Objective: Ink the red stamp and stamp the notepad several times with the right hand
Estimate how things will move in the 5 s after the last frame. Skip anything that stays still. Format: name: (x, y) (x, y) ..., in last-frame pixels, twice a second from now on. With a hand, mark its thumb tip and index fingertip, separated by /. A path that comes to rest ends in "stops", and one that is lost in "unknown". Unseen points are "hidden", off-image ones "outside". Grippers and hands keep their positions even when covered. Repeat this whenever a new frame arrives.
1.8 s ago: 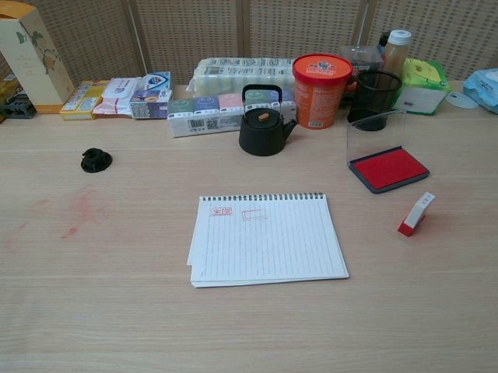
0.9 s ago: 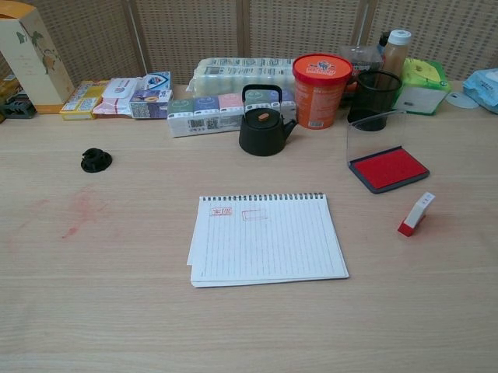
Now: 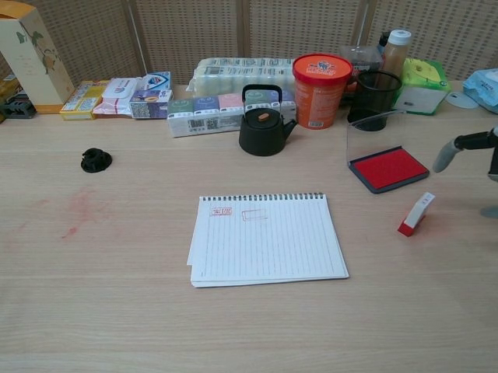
red and white stamp: (416, 215) (416, 215) (416, 215) (416, 214) (418, 215) (416, 213) (414, 194) (415, 161) (409, 153) (398, 148) (392, 151)
five-fingered robot hand: (482, 212)/(437, 169) (445, 214)/(412, 183) (424, 215)/(400, 194) (430, 214)/(408, 198) (436, 214)/(418, 200) (432, 212)/(423, 201) (429, 194)/(424, 183) (430, 160)/(425, 148) (419, 150)/(419, 138) (405, 144)/(408, 131) (396, 146)/(401, 134)

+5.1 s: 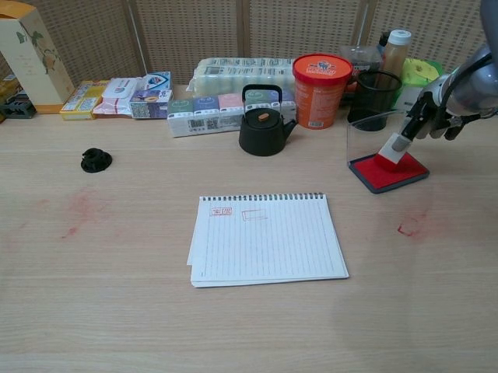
red and white stamp: (391, 152) (395, 158) (392, 158) (391, 143) (361, 148) (305, 175) (288, 191) (293, 197) (293, 201) (293, 203) (282, 184)
five-fingered robot hand: (395, 148)/(400, 135) (398, 153)/(403, 141) (392, 153)/(397, 141) (392, 138)/(396, 126) (365, 143)/(367, 129) (309, 171)/(311, 157) (292, 188)/(293, 173) (296, 194)/(296, 180) (294, 198)/(295, 185) (294, 201)/(295, 187) (285, 182)/(286, 167)

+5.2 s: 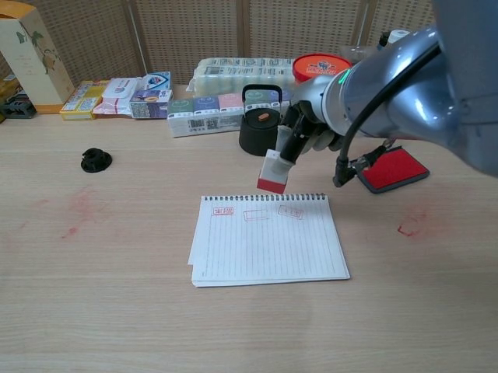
red and white stamp: (275, 172) (263, 202) (274, 212) (277, 214) (285, 223) (287, 226) (287, 226) (287, 226) (287, 220) (276, 198) (276, 216)
five-fingered robot hand: (279, 169)/(279, 153) (268, 198)/(266, 183) (280, 208)/(277, 194) (283, 210)/(280, 196) (290, 222)/(288, 207) (292, 227)/(289, 211) (292, 227)/(290, 211) (293, 228)/(291, 211) (296, 220)/(291, 203) (285, 200)/(280, 180) (286, 218)/(280, 198)

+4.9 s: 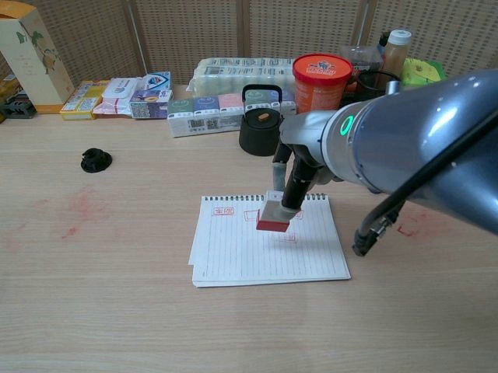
red and white stamp: (275, 211) (281, 237) (291, 248) (293, 250) (293, 249) (295, 250) (303, 208) (348, 179) (391, 195) (404, 209) (408, 212)
five-fingered robot hand: (285, 213)/(279, 193) (290, 241)/(284, 220) (298, 254)/(292, 233) (299, 258)/(293, 236) (299, 259)/(294, 235) (303, 260)/(298, 236) (312, 216)/(307, 191) (361, 185)/(353, 161) (406, 199)/(397, 177) (419, 213)/(410, 192) (422, 215)/(413, 194)

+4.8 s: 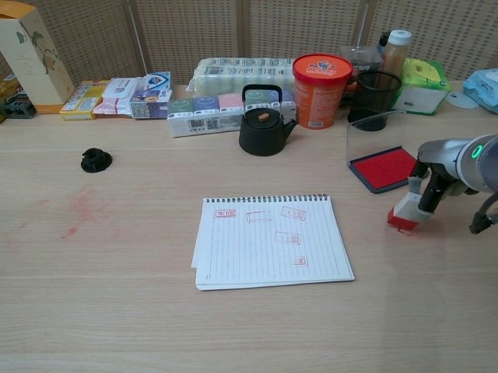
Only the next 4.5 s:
red and white stamp: (408, 211) (408, 212) (409, 217) (408, 223) (408, 228) (408, 230) (410, 232) (414, 240) stops
five-fingered robot hand: (422, 215)/(413, 194) (422, 215)/(413, 194) (421, 218)/(412, 197) (417, 220)/(409, 200) (415, 219)/(407, 203) (420, 215)/(414, 204) (426, 217)/(422, 208) (428, 214)/(425, 206) (421, 179)/(412, 156) (415, 153)/(402, 119)

